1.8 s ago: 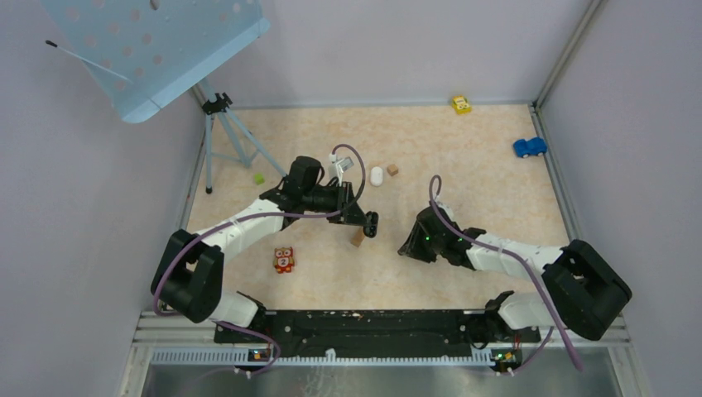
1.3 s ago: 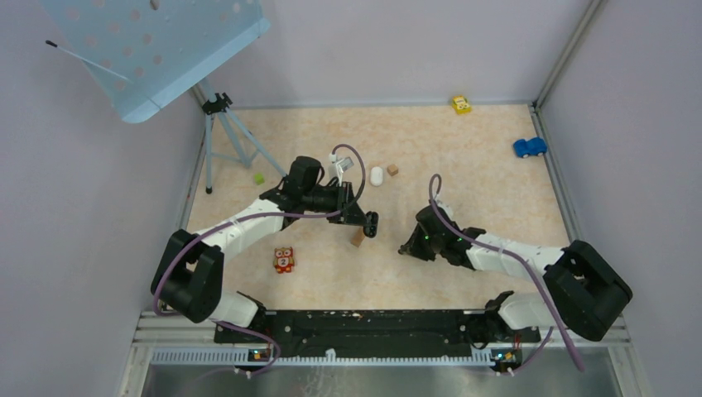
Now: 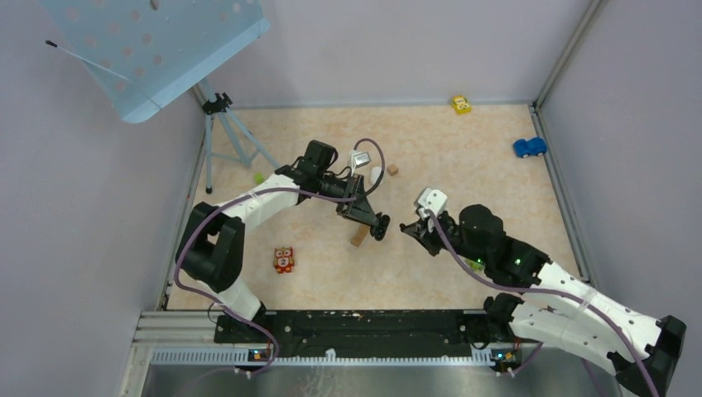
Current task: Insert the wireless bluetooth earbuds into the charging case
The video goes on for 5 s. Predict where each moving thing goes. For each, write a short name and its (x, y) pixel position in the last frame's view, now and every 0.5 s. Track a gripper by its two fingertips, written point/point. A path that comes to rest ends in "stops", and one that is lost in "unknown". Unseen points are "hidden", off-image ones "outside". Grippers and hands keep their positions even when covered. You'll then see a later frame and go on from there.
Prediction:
robot's right gripper: (405, 227)/(405, 227) (383, 229)/(383, 228) (384, 232)/(384, 231) (384, 236)/(384, 236) (382, 238)/(382, 238) (381, 240)/(381, 240) (381, 244)/(381, 240) (380, 248)/(380, 241) (381, 249)/(380, 240) (385, 234)/(394, 217) (401, 224)/(413, 228)

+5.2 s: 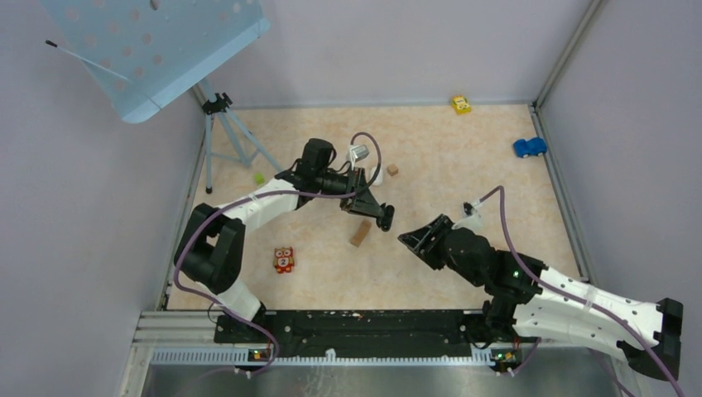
robot's right gripper: (401, 235)/(408, 243) (393, 226)/(397, 233) (390, 225)/(394, 232) (388, 219)/(390, 226) (386, 221)/(388, 226) (385, 221)/(387, 227) (385, 224)/(387, 230) (386, 226)/(386, 229) (387, 228)/(387, 228) (390, 232)/(390, 232) (402, 238)/(402, 238)

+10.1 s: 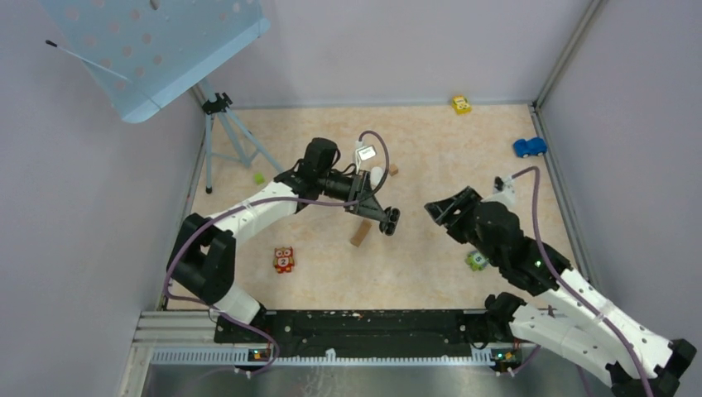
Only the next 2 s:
black charging case: (389, 220) (407, 219) (446, 216) (441, 219) (441, 219)
robot's left gripper: (386, 219)/(387, 219) (405, 218)/(407, 217) (443, 213)/(445, 212) (434, 209)/(446, 210) (373, 173)/(396, 183)
robot's right gripper: (427, 205)/(439, 215) (459, 218)/(473, 229) (489, 217)/(504, 230) (497, 226)/(515, 242) (475, 218)/(506, 235)

